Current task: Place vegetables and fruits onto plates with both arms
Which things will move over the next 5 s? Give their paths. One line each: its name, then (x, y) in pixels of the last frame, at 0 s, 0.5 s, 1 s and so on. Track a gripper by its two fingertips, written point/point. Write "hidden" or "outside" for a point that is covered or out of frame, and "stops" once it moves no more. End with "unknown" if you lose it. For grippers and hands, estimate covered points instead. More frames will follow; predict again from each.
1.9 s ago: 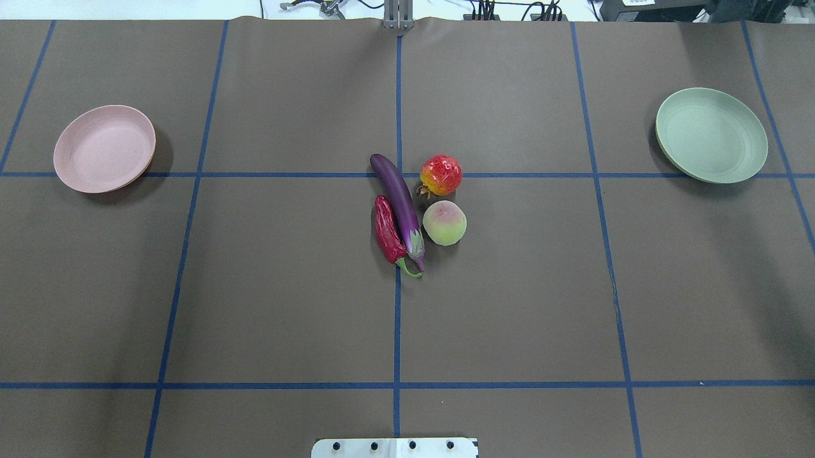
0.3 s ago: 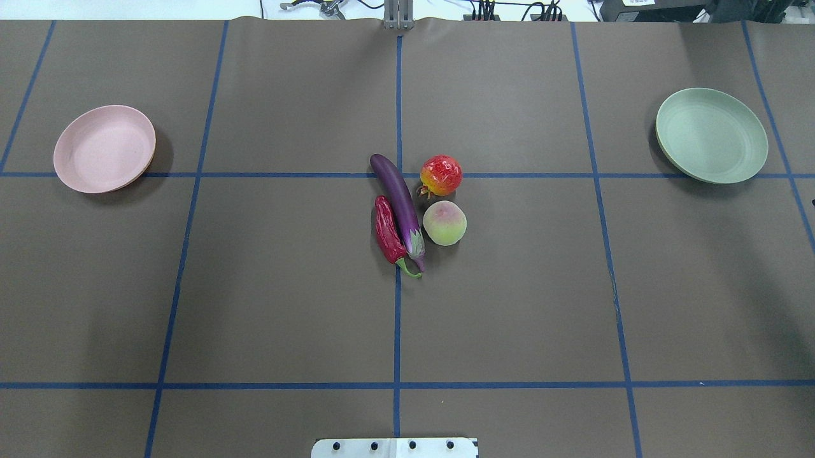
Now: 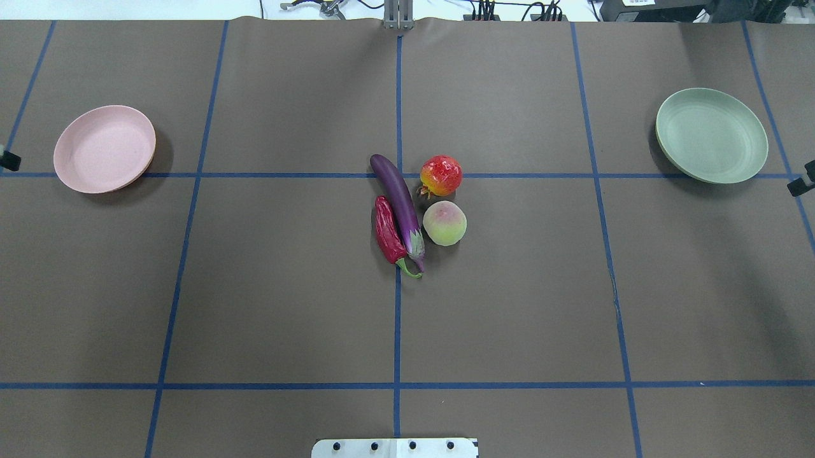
robot's left gripper: outside/(22, 168) (116, 187)/(165, 169) (234, 202)/(284, 183) (277, 218)/(326, 200) (282, 223)/(331, 205) (282, 224)/(331, 207) (283, 224)/(332, 206) (283, 224)/(332, 206) (286, 225)/(335, 207) (287, 226)/(335, 207) (296, 233)/(345, 216)
robot's right gripper: (787, 191)/outside (676, 144)/(722, 154) (563, 137)/(612, 152) (488, 133)/(530, 156) (453, 130)/(485, 163) (442, 134)/(470, 170) (440, 146)/(467, 181) (439, 152)/(467, 186) (434, 152)/(462, 187) (429, 159)/(457, 193) (430, 162)/(453, 190)

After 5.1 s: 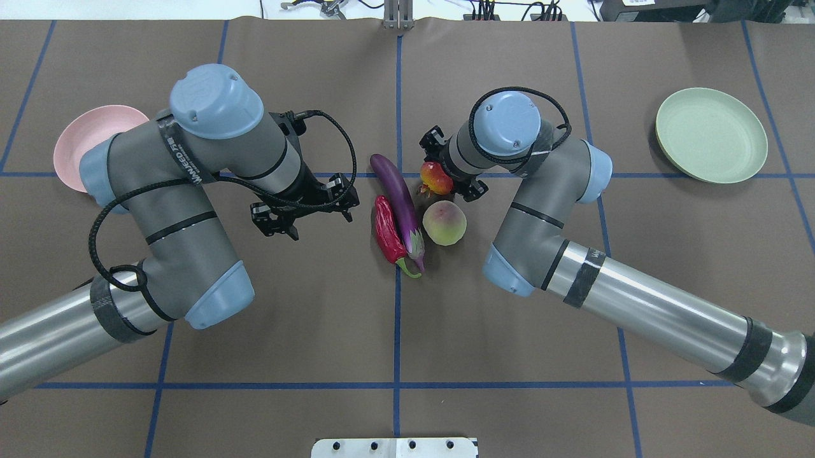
red pomegranate: (439, 176) (456, 137) (493, 116) (512, 112) (530, 108) (580, 95) (624, 88) (651, 92) (697, 111) (722, 140) (726, 144)
red chili pepper: (390, 235) (390, 235) (390, 235) (390, 235) (390, 235) (389, 236) (387, 238) (387, 239) (380, 212) (329, 169) (236, 149)
robot's left gripper: (299, 235)/(348, 218) (328, 239)/(374, 222) (354, 236)/(394, 220) (360, 240)/(397, 224) (367, 245)/(398, 232) (370, 246)/(396, 236) (372, 247)/(397, 237) (382, 244)/(396, 238) (378, 221)/(392, 214) (330, 174)/(344, 167) (235, 154)/(250, 148)
robot's right gripper: (430, 159)/(454, 188) (448, 121)/(471, 152) (482, 101)/(507, 132) (491, 104)/(515, 135) (506, 98)/(530, 129) (565, 80)/(592, 109) (611, 75)/(641, 101) (635, 81)/(666, 104) (678, 100)/(712, 116) (704, 135)/(742, 146) (701, 129)/(745, 141)

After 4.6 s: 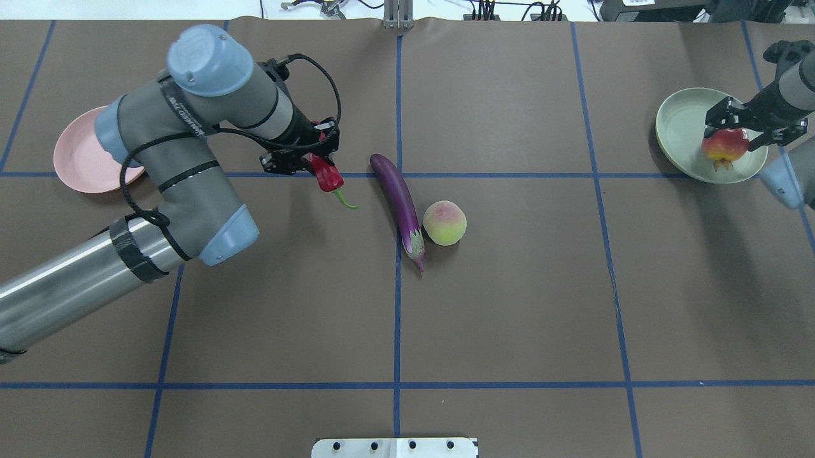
red chili pepper: (322, 164) (224, 147) (126, 131) (89, 132) (83, 132) stops
pale green-pink peach: (444, 223) (444, 223) (444, 223) (444, 223) (444, 223) (444, 223) (444, 223) (444, 223) (444, 223) (453, 214) (499, 174)
robot's left gripper: (319, 171)/(334, 164) (221, 152)/(236, 147) (111, 133)/(127, 131) (64, 124)/(85, 122) (97, 113)/(142, 100) (206, 140)/(248, 118) (281, 169)/(321, 143) (292, 174)/(333, 148) (295, 174)/(336, 147) (315, 191)/(355, 164) (341, 200)/(381, 174)
robot's right gripper: (705, 136)/(744, 147) (697, 127)/(741, 140) (632, 136)/(674, 154) (562, 156)/(602, 180) (509, 168)/(547, 198) (469, 189)/(502, 224) (449, 205)/(479, 241) (437, 206)/(465, 242) (433, 205)/(461, 242) (433, 207)/(456, 239) (470, 171)/(493, 202)

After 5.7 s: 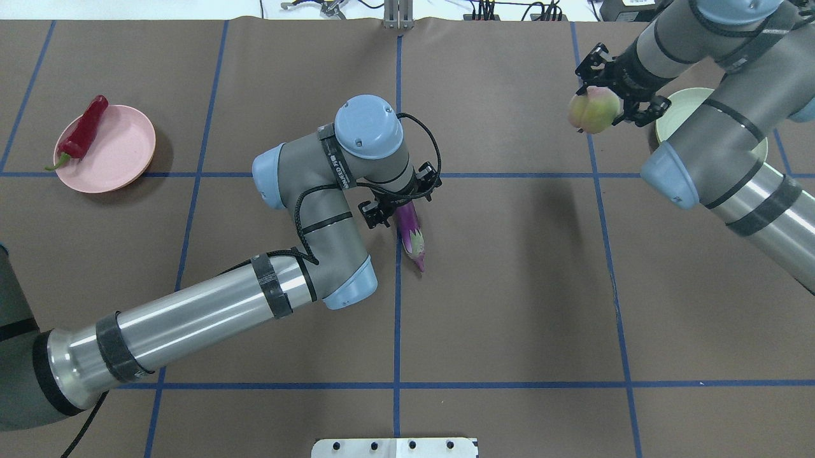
red pomegranate: (727, 145) (727, 145) (727, 145) (727, 145) (742, 151) stops
pale green-pink peach: (595, 109) (653, 89) (694, 104) (692, 123) (695, 137) stops
purple eggplant: (401, 207) (402, 207) (414, 186) (413, 174) (353, 147) (226, 139) (119, 150) (115, 157) stops
robot's left gripper: (389, 222)/(426, 199) (394, 226)/(427, 207) (411, 205)/(426, 195) (410, 189)/(426, 180) (361, 165)/(376, 155) (216, 153)/(232, 146) (115, 166)/(132, 165) (84, 165)/(117, 165) (49, 145)/(100, 146) (2, 129)/(53, 131) outside/(7, 134)
robot's right gripper: (579, 96)/(610, 122) (639, 76)/(673, 99) (679, 92)/(715, 109) (683, 105)/(721, 122) (682, 106)/(725, 125) (669, 90)/(713, 111) (655, 82)/(699, 104) (649, 82)/(692, 105) (658, 82)/(704, 106) (718, 83)/(770, 99) outside

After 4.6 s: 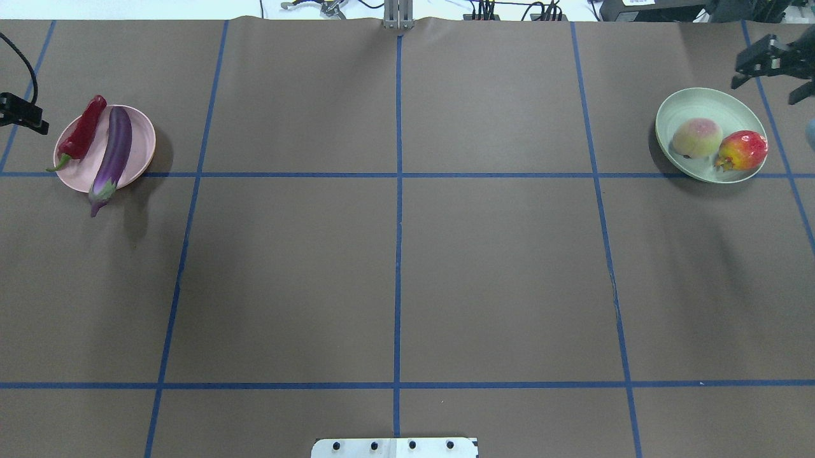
robot's left gripper: outside/(47, 132) outside/(3, 136) outside outside outside outside outside outside outside outside outside
robot's right gripper: (732, 87)/(784, 101) outside outside outside outside outside outside outside outside outside outside

